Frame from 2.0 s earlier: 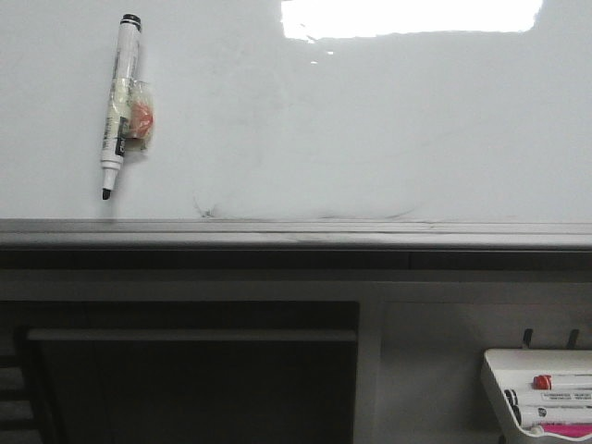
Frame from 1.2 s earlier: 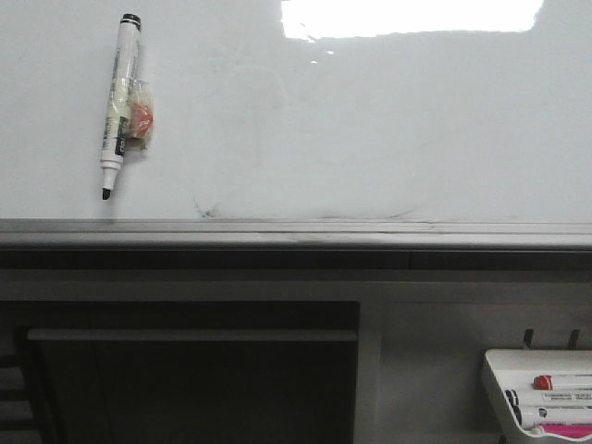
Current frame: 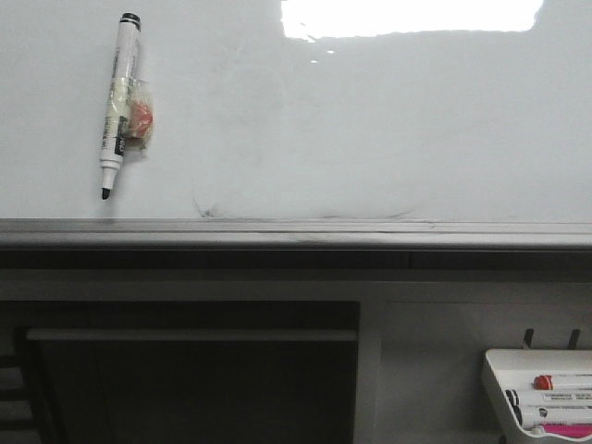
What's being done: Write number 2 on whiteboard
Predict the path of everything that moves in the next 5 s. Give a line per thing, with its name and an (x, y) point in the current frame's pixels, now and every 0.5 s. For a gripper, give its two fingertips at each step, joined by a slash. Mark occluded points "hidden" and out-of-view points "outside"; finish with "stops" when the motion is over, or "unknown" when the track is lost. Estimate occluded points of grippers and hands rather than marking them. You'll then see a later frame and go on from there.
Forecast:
black whiteboard marker with taped red magnet: (120, 105) (120, 105) (120, 105) (120, 105) (120, 105) (140, 80) (93, 2) (178, 145) (198, 145) (222, 51) (231, 31)
left gripper: outside outside outside outside (150, 162)/(113, 120) (148, 145)/(117, 120) (113, 70)/(85, 51) (138, 251)/(111, 199) (148, 277)/(122, 222) outside outside
right gripper: outside outside outside outside outside outside (524, 74)/(541, 46) (219, 140)/(242, 100) (185, 159)/(209, 125) outside (242, 20)/(244, 6)

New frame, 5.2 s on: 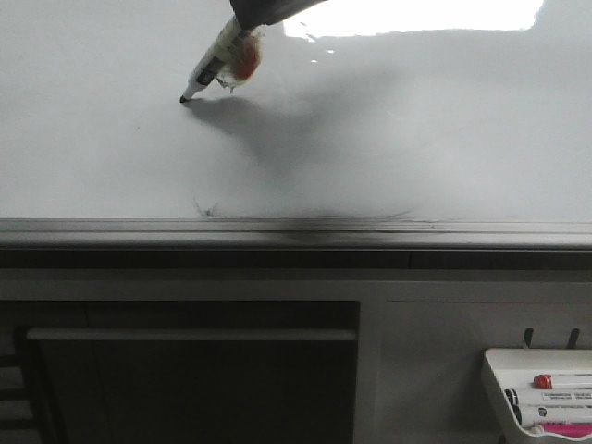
black whiteboard marker with taped red magnet: (231, 43) (231, 90) (251, 131) (318, 136) (250, 109) (207, 102) (134, 72) (75, 74) (88, 112) (100, 124) (107, 128)
left gripper: outside outside outside outside (112, 102)/(85, 66) (200, 200)/(169, 151) (148, 159)/(119, 120) (104, 150)/(89, 103) (113, 175)/(118, 120) (128, 170)/(123, 117) outside
right gripper: (242, 20)/(244, 6) (239, 67)/(245, 49) (258, 107)/(267, 87) (327, 111)/(337, 88) (263, 72)/(273, 47) (221, 59)/(231, 33) (215, 48)/(225, 22) outside outside outside outside

